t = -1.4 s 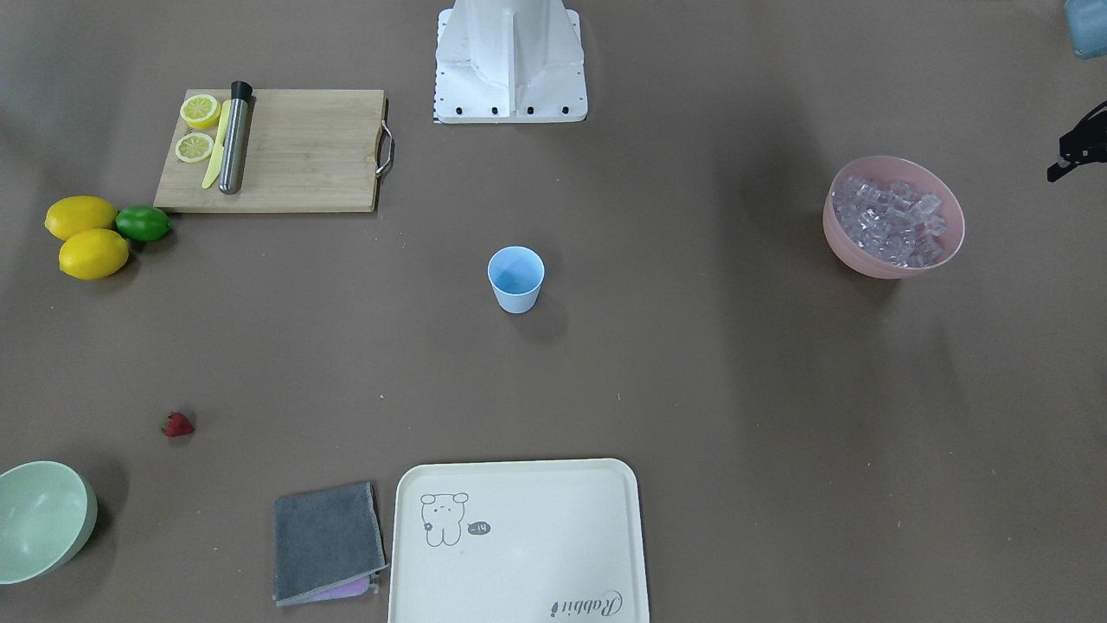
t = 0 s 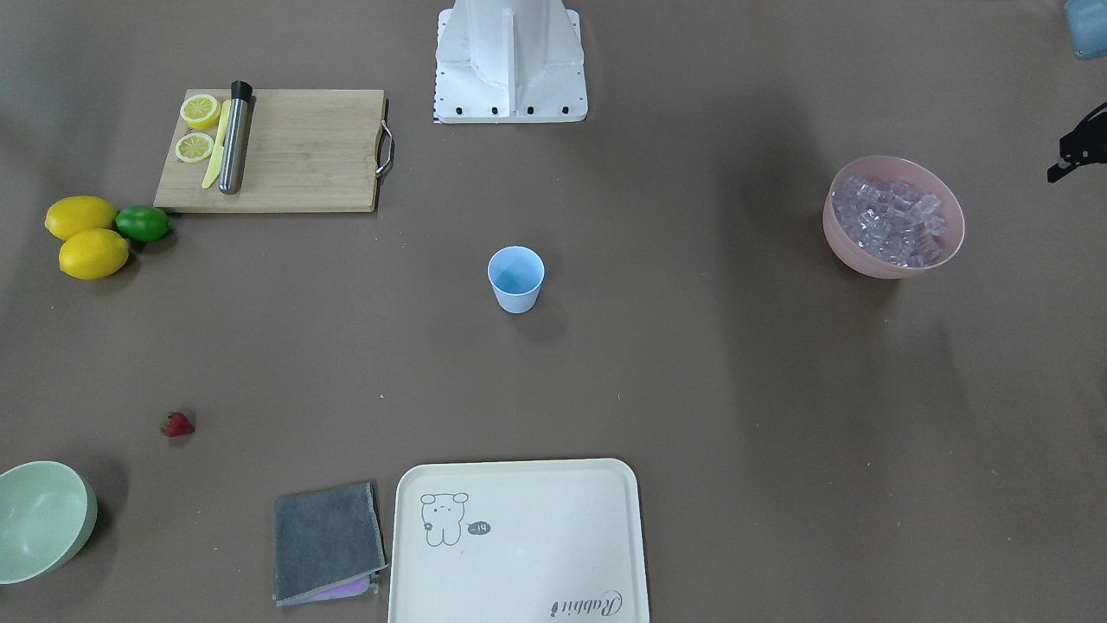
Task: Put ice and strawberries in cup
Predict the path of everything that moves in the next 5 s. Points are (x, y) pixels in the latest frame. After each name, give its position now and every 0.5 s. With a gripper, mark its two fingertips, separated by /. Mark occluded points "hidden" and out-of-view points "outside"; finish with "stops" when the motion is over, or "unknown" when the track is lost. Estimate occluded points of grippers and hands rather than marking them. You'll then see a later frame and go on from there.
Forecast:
robot's left gripper: outside/(1054, 178) outside/(1054, 178) outside/(1052, 195) outside/(1042, 218) (1055, 246)/(991, 209) (1005, 221)/(945, 188) (957, 224)/(908, 191) (953, 222)/(911, 189) (951, 223)/(915, 194) (944, 222)/(910, 193) (941, 221)/(911, 196)

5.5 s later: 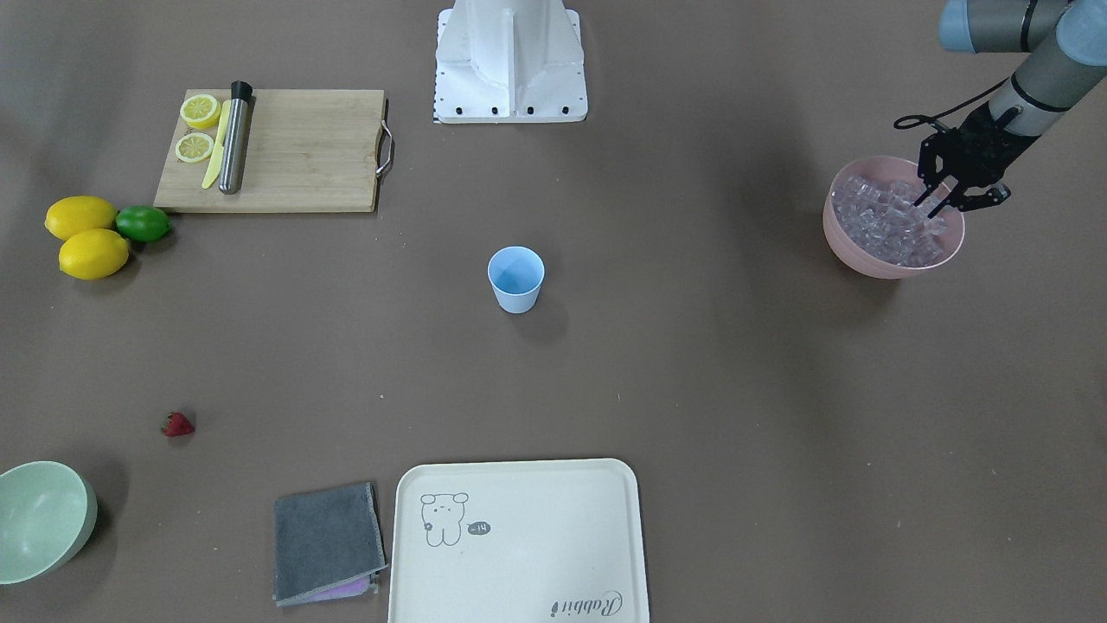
clear ice cube: (925, 208) (919, 211) (902, 217) (794, 237) (669, 241) (576, 243) (539, 248) (533, 253) (527, 260) (525, 270) (522, 280)
robot's left gripper: (932, 215)/(919, 203) (925, 207)/(914, 197) (910, 227)/(899, 216) (806, 251)/(794, 240) (646, 245)/(634, 235) (570, 253)/(557, 245) (542, 253)/(529, 245) (536, 262)/(522, 255) (531, 266)/(516, 258) (552, 268)/(501, 239) (623, 268)/(568, 237)

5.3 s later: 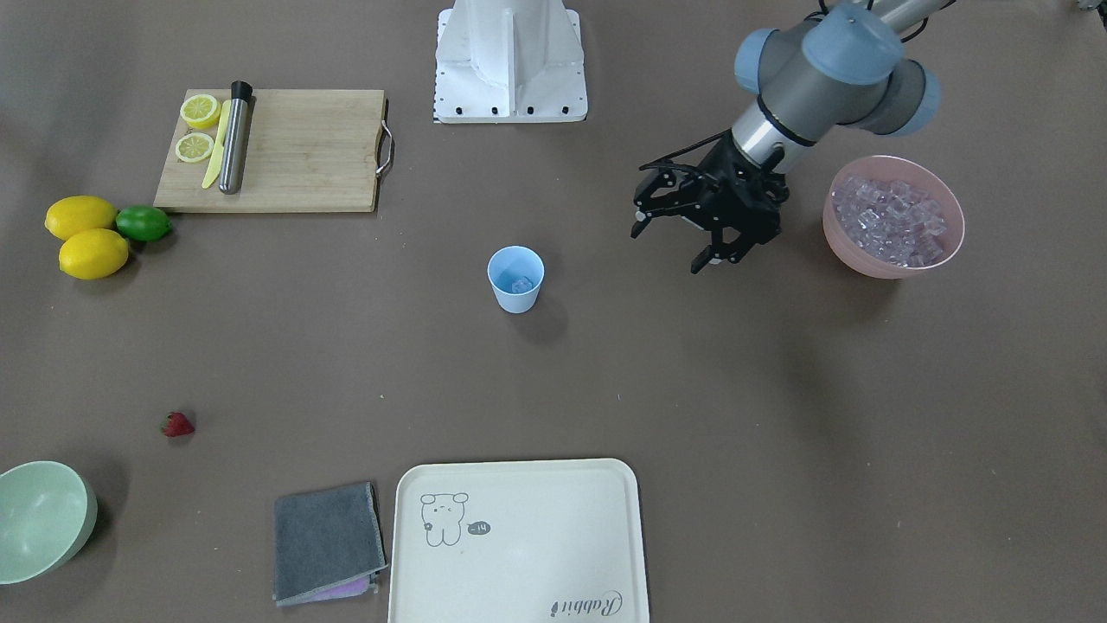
clear ice cube: (898, 208) (898, 208) (898, 208) (898, 208) (898, 208) (898, 208) (898, 208) (898, 208) (904, 207) (913, 206) (839, 216)
robot's left gripper: (691, 269)/(636, 236) (826, 247)/(772, 211) (911, 228)/(856, 197) (952, 221)/(897, 197) (932, 220)/(882, 194) (919, 220)/(890, 204) (916, 220)/(888, 204) (911, 220)/(884, 203) (902, 216)/(887, 207) (919, 215)/(905, 205) (915, 212)/(901, 201)

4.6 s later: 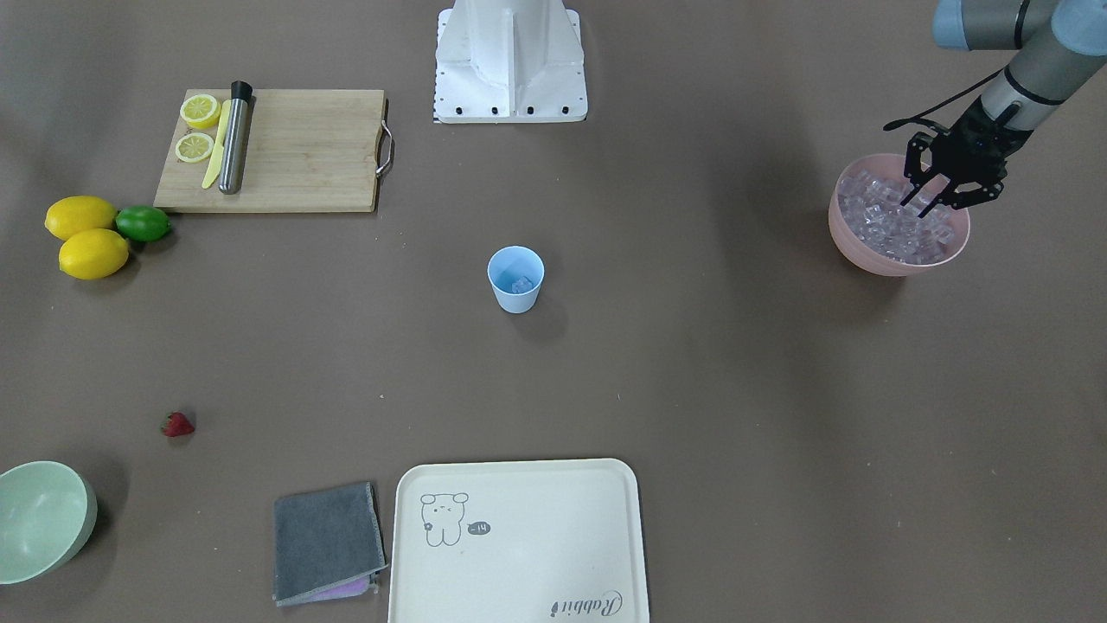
clear ice cube: (915, 206) (821, 218) (728, 230) (635, 242) (593, 247) (552, 252) (512, 257) (513, 271) (514, 286) stops
robot's left gripper: (920, 214)/(906, 204) (908, 213)/(894, 202) (815, 236)/(801, 224) (634, 251)/(619, 240) (542, 261)/(526, 252) (526, 267)/(509, 258) (517, 265)/(501, 256) (520, 268)/(504, 259) (547, 272)/(496, 240) (616, 258)/(556, 229) (771, 223)/(704, 201)

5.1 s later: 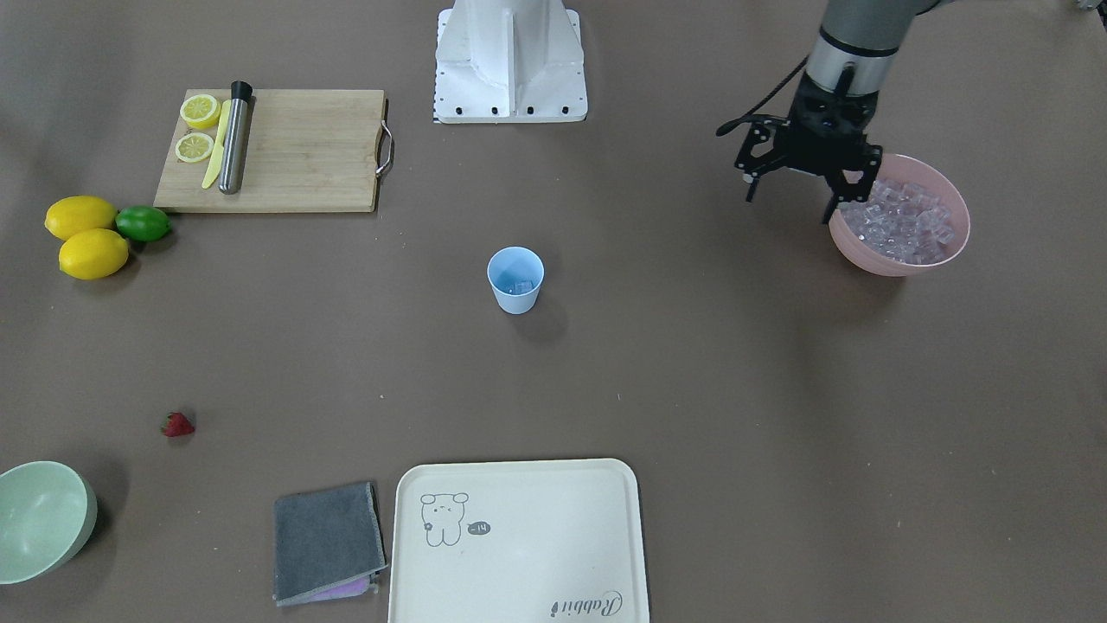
robot's left gripper: (822, 221)/(753, 200) (903, 223)/(839, 200) (914, 230)/(858, 203) (931, 217)/(881, 191) (918, 211)/(886, 194) (905, 209)/(872, 190) (896, 207)/(864, 188) (897, 208)/(866, 191) (885, 215)/(855, 197) (881, 224)/(855, 208) (880, 221)/(860, 209)

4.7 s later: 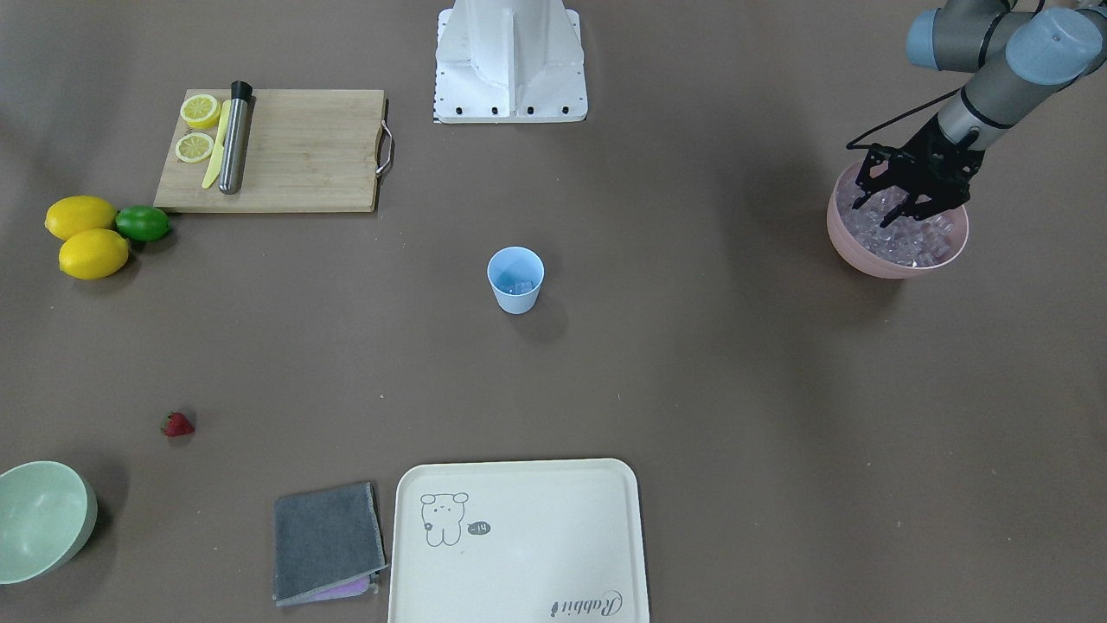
clear ice cube: (868, 216) (876, 215) (884, 214) (871, 215) (812, 224) (725, 231) (597, 239) (541, 247) (527, 254) (523, 263) (524, 277)
robot's left gripper: (882, 223)/(856, 208) (878, 220)/(861, 209) (885, 219)/(868, 208) (897, 219)/(879, 206) (856, 230)/(838, 215) (718, 236)/(700, 223) (593, 242)/(572, 234) (552, 248)/(530, 241) (533, 258)/(511, 252) (532, 265)/(510, 259) (537, 259)/(499, 245)

